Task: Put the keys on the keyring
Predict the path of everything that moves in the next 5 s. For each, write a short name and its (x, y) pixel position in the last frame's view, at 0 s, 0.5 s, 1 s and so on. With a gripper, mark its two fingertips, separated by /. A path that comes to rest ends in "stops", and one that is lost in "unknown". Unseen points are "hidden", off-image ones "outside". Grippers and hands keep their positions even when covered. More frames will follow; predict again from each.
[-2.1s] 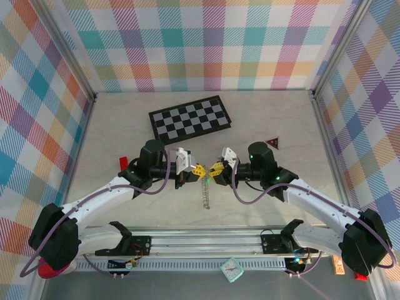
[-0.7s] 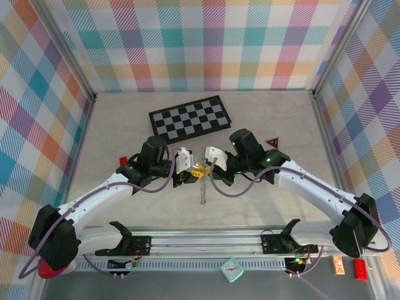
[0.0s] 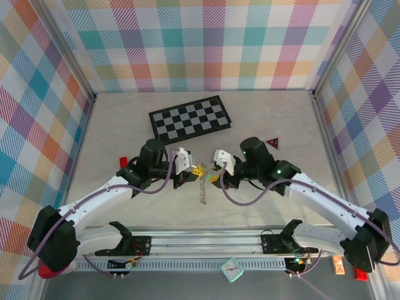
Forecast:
large metal keyring with small rings: (203, 184) (208, 182) (203, 182) (214, 184) (204, 181) (200, 187) (209, 191) (211, 185) (208, 188) (204, 191) (212, 186)
robot's right gripper: (210, 180)/(212, 170) (210, 182)/(213, 173) (208, 179)/(208, 179) (210, 180)/(212, 173) (213, 177)/(215, 173) (210, 177)/(211, 174) (209, 177)/(209, 177) (208, 176)/(208, 176) (209, 178)/(210, 174) (210, 176)/(211, 172) (208, 175)/(208, 175)

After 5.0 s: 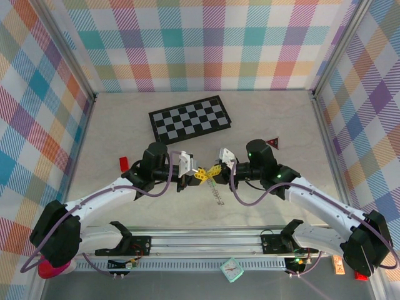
key with green tag: (209, 181) (210, 183) (212, 182) (213, 177) (214, 176) (214, 174) (213, 177) (211, 181) (212, 182) (212, 180) (209, 184)
robot's right gripper: (208, 175)/(208, 175) (208, 175)/(208, 175) (208, 178)/(209, 170) (213, 181)/(216, 172) (213, 173)/(213, 172) (210, 176)/(211, 173) (218, 175)/(220, 167) (213, 176)/(214, 172) (210, 175)/(210, 175) (210, 174)/(210, 174) (208, 177)/(208, 177)

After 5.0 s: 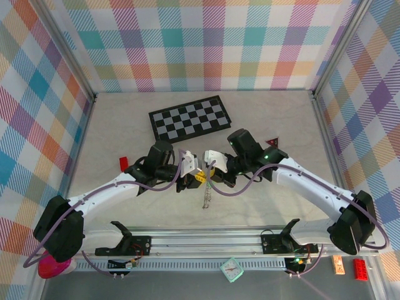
robot's right gripper: (208, 177)/(208, 177) (209, 179)/(209, 179) (207, 178)/(207, 178) (212, 179)/(213, 173) (212, 178)/(213, 173) (210, 177)/(210, 177) (210, 176)/(210, 176) (209, 178)/(209, 178) (216, 181)/(218, 173) (213, 182)/(215, 175) (213, 176)/(213, 176)

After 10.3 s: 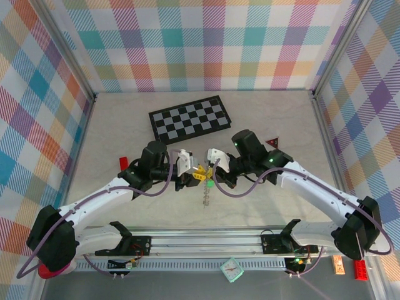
robot's right gripper: (208, 176)/(208, 176) (207, 178)/(207, 178) (211, 178)/(212, 173) (213, 177)/(214, 172) (213, 180)/(215, 173) (206, 182)/(206, 182) (210, 181)/(211, 175) (213, 178)/(214, 172) (208, 176)/(209, 173) (210, 177)/(210, 177) (207, 178)/(207, 178)

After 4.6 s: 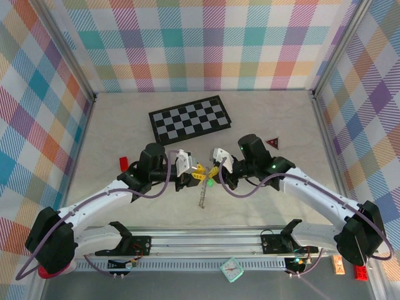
robot's right gripper: (210, 176)/(210, 176) (206, 178)/(206, 178) (212, 181)/(213, 174) (209, 184)/(211, 177) (207, 184)/(207, 184) (214, 180)/(215, 175) (211, 180)/(211, 176) stops

